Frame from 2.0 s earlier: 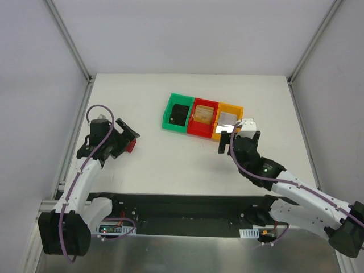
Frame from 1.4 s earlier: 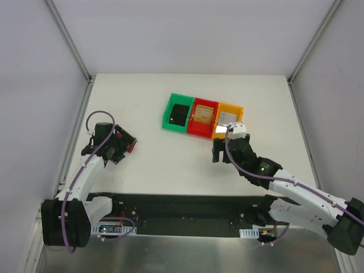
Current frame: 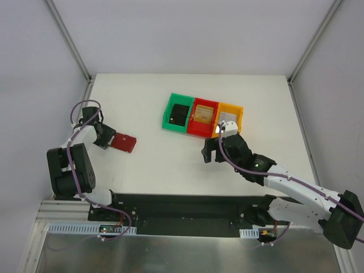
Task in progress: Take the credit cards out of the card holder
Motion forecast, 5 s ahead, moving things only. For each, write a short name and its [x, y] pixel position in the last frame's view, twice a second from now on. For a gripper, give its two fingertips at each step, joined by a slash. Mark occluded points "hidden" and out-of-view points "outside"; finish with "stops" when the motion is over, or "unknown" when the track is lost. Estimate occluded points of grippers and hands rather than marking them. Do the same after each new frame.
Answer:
red card holder: [123, 142] [133, 142] [152, 150] [161, 155] [163, 156] [163, 156] [163, 156] [164, 156] [173, 161] [177, 164] [177, 164]
robot's left gripper: [110, 143]/[115, 136] [121, 142]/[125, 138] [142, 145]/[147, 142] [144, 145]/[156, 140] [141, 170]/[152, 161] [145, 166]/[153, 159] [150, 162]/[156, 159] [157, 159]/[161, 157] [167, 161]/[169, 160] [165, 162]/[173, 159] [167, 163]/[170, 162]
robot's right gripper: [203, 151]/[221, 146] [205, 153]/[223, 148] [208, 157]/[226, 153] [208, 160]/[225, 156] [188, 161]/[201, 158] [172, 157]/[182, 154] [172, 158]/[180, 156] [172, 160]/[177, 159] [180, 170]/[184, 168] [186, 170]/[196, 168] [181, 169]/[188, 168]

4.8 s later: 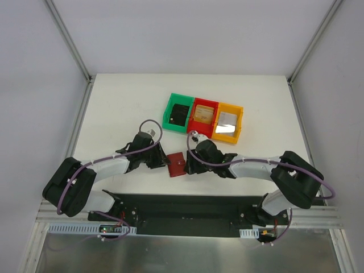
red card holder: [177, 164] [176, 164] [176, 165] [176, 165] [177, 164] [179, 162] [178, 160] [177, 159] stops
robot's left gripper: [166, 164]/[171, 162] [168, 163]/[170, 162] [168, 163]/[170, 162] [164, 162]/[171, 159] [159, 160]/[172, 156] [163, 160]/[173, 157] [167, 155]/[175, 153] [170, 151]/[174, 151] [169, 153]/[174, 153] [170, 152]/[174, 152] [172, 149]/[173, 150]
robot's right gripper: [184, 169]/[192, 168] [180, 170]/[185, 169] [183, 169]/[183, 169] [184, 170]/[184, 170] [183, 168]/[183, 168] [185, 167]/[185, 167] [182, 164]/[182, 164] stops

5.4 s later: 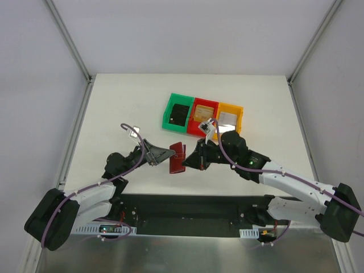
red card holder: [177, 158] [179, 158] [180, 158] [180, 158] [180, 158] [178, 157] [176, 157] [174, 159] [172, 160] stops
robot's right gripper: [182, 163]/[182, 163] [182, 162]/[182, 162] [183, 161]/[183, 161] [184, 162]/[184, 162] [185, 163]/[185, 163] [185, 163]/[185, 163] [186, 161]/[192, 156] [200, 148]/[216, 140] [234, 100]/[257, 98] [231, 123]/[252, 120] [226, 125]/[245, 122]

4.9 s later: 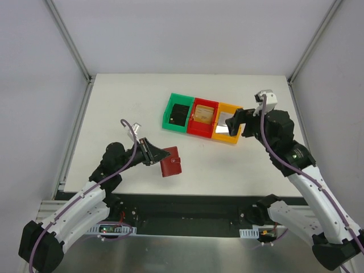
red card holder: [171, 162] [170, 161] [169, 160] [169, 159] [169, 159] [166, 157] [163, 155] [163, 156] [164, 157] stops
robot's left gripper: [169, 152]/[170, 152] [168, 152]/[169, 152] [167, 151]/[168, 151] [167, 150]/[168, 150] [167, 151]/[168, 150] [163, 146]/[164, 146] [159, 146]/[160, 146] [161, 147]/[162, 147] stops
robot's right gripper: [227, 120]/[247, 117] [223, 130]/[243, 126] [224, 140]/[243, 135] [223, 138]/[243, 133] [207, 141]/[225, 133] [203, 144]/[222, 134] [204, 144]/[222, 135] [203, 149]/[221, 140] [215, 138]/[236, 131] [239, 77]/[269, 76] [226, 84]/[248, 84]

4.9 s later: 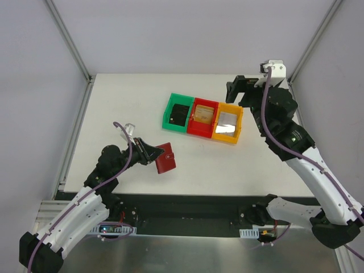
robot's right gripper: [229, 83]/[253, 82] [233, 87]/[254, 89] [235, 89]/[256, 92] [224, 120]/[244, 121] [195, 125]/[215, 116] [192, 130]/[212, 121] [176, 140]/[194, 128] [175, 154]/[184, 145] [168, 156]/[177, 149] [167, 154]/[174, 148] [167, 152]/[170, 149]

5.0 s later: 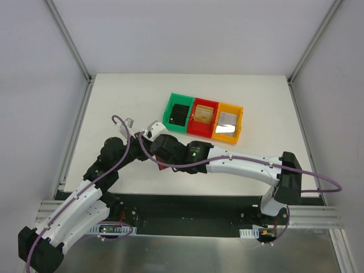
red card holder: [166, 155] [166, 155] [165, 154] [165, 154] [167, 155] [171, 159] [172, 161] stops
robot's left gripper: [163, 146]/[164, 146] [162, 146]/[163, 146] [162, 145]/[163, 145] [161, 145]/[162, 145] [164, 147]/[164, 147] [170, 150]/[170, 151] stops
robot's right gripper: [167, 152]/[170, 150] [169, 151]/[169, 151] [174, 151]/[174, 151] [180, 150]/[180, 150] [195, 145]/[201, 142] [185, 154]/[196, 144] [187, 155]/[194, 148] [187, 157]/[193, 151] [186, 159]/[190, 152] [189, 156]/[193, 150] [186, 157]/[189, 151]

